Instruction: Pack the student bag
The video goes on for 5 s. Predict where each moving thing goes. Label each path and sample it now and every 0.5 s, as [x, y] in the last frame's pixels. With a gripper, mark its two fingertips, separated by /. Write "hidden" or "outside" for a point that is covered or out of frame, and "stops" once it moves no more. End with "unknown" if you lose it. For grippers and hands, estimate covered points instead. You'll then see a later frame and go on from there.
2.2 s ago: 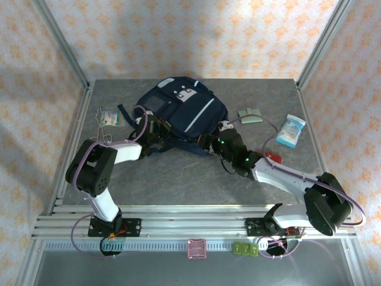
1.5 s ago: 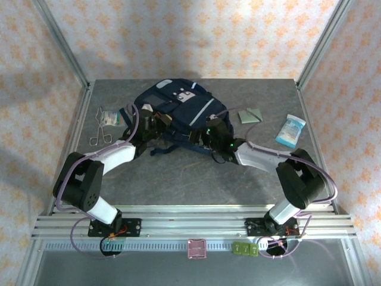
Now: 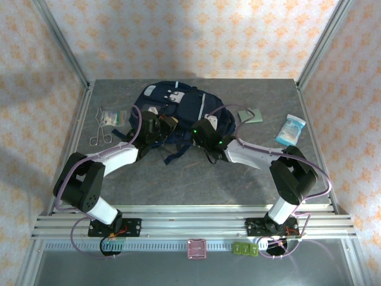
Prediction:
navy blue backpack: [182, 114] [182, 114] [184, 117] [185, 121] [183, 119] [183, 114] [185, 114] [184, 114] [185, 114] [186, 115] [188, 115]
left gripper: [176, 130]/[173, 128] [177, 131]/[174, 129] [177, 128]/[174, 125] [177, 132]/[175, 128] [175, 145]/[173, 141] [169, 139]/[167, 137] [168, 134]/[166, 131] [174, 140]/[172, 137] [181, 146]/[179, 143] [175, 143]/[173, 140] [167, 137]/[166, 134]
right gripper: [192, 141]/[193, 138] [195, 141]/[196, 138] [199, 144]/[201, 141] [200, 152]/[201, 149] [195, 153]/[196, 150] [202, 150]/[203, 147] [190, 153]/[191, 150] [183, 154]/[185, 151] [186, 153]/[188, 151] [199, 153]/[200, 150] [200, 154]/[201, 151]

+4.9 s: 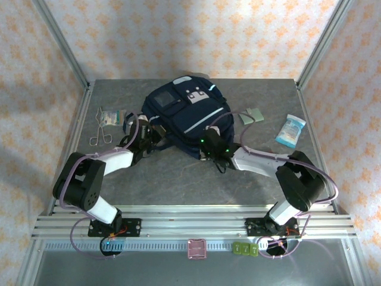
navy blue backpack: [188, 115] [188, 115] [187, 114] [184, 115] [178, 118] [175, 121] [175, 121] [175, 120] [175, 120] [177, 119] [179, 119]
left gripper: [166, 137]/[164, 134] [173, 139]/[171, 136] [180, 140]/[178, 138] [177, 140]/[175, 137] [163, 136]/[160, 133] [157, 137]/[154, 133] [167, 149]/[165, 146] [166, 151]/[164, 148] [161, 148]/[159, 146] [160, 147]/[158, 144] [159, 145]/[157, 143]
right gripper: [200, 154]/[201, 151] [199, 153]/[200, 150] [199, 152]/[200, 149] [202, 150]/[203, 147] [188, 155]/[189, 152] [170, 160]/[170, 157] [169, 160]/[170, 157] [176, 158]/[176, 155] [196, 149]/[197, 146] [200, 143]/[202, 140] [205, 136]/[206, 134]

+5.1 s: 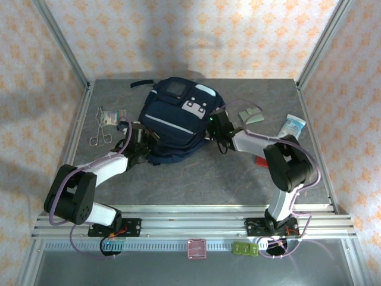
left gripper: [158, 145]/[157, 142] [154, 132]/[153, 129] [155, 127]/[152, 123] [177, 147]/[175, 144] [177, 148]/[176, 144] [180, 141]/[179, 138] [187, 137]/[186, 134] [186, 139]/[185, 136] [183, 140]/[181, 137] [189, 133]/[186, 129] [190, 136]/[188, 133]
right gripper: [206, 135]/[207, 132] [198, 150]/[199, 147] [193, 143]/[194, 138] [189, 132]/[190, 127] [190, 133]/[192, 129] [190, 126]/[191, 123] [190, 124]/[191, 121] [189, 125]/[190, 122] [188, 127]/[189, 124] [187, 125]/[188, 123] [186, 122]/[188, 119]

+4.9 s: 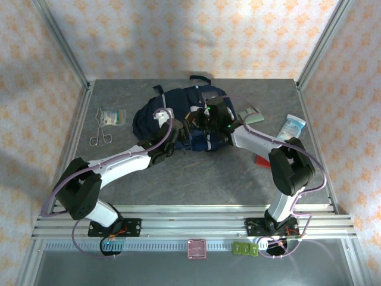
left gripper: [191, 137]/[189, 133] [188, 138]/[186, 134] [183, 146]/[181, 142] [179, 141]/[176, 137] [177, 132]/[175, 128] [176, 133]/[174, 129] [170, 134]/[169, 131] [166, 136]/[165, 133] [187, 144]/[186, 141] [192, 145]/[191, 141] [189, 145]/[188, 142]
right gripper: [186, 122]/[188, 119] [186, 121]/[187, 118] [185, 121]/[187, 118] [185, 119]/[186, 116] [185, 117]/[186, 114] [185, 117]/[186, 114] [185, 118]/[186, 115] [187, 118]/[189, 115] [196, 107]/[198, 103] [195, 132]/[198, 127] [192, 133]/[194, 130]

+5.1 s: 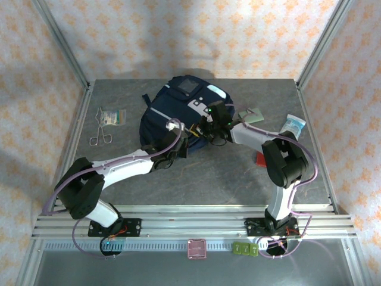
left gripper: [188, 145]/[187, 142] [174, 141]/[173, 138] [188, 141]/[187, 138] [188, 140]/[187, 137] [182, 140]/[182, 137] [182, 139]/[181, 136] [182, 141]/[181, 138] [172, 140]/[172, 137] [173, 141]/[173, 138] [184, 145]/[183, 142] [184, 145]/[183, 142]

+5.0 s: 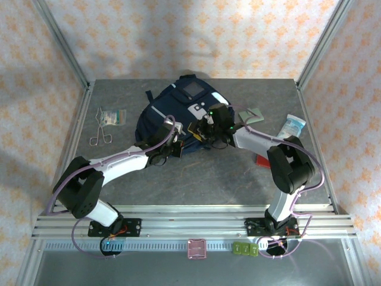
left gripper: [184, 145]/[183, 142] [183, 146]/[182, 143] [185, 147]/[184, 143] [184, 147]/[184, 143] [178, 144]/[178, 141] [171, 141]/[170, 138] [174, 142]/[173, 139] [180, 142]/[180, 139] [185, 143]/[184, 139] [189, 143]/[188, 139] [192, 143]/[191, 139]
right gripper: [189, 135]/[191, 130] [187, 136]/[189, 132] [186, 136]/[188, 133] [186, 136]/[188, 133] [184, 134]/[186, 131] [182, 131]/[184, 128] [183, 131]/[185, 128] [184, 132]/[186, 129] [192, 129]/[194, 126] [200, 127]/[201, 124] [204, 125]/[206, 122]

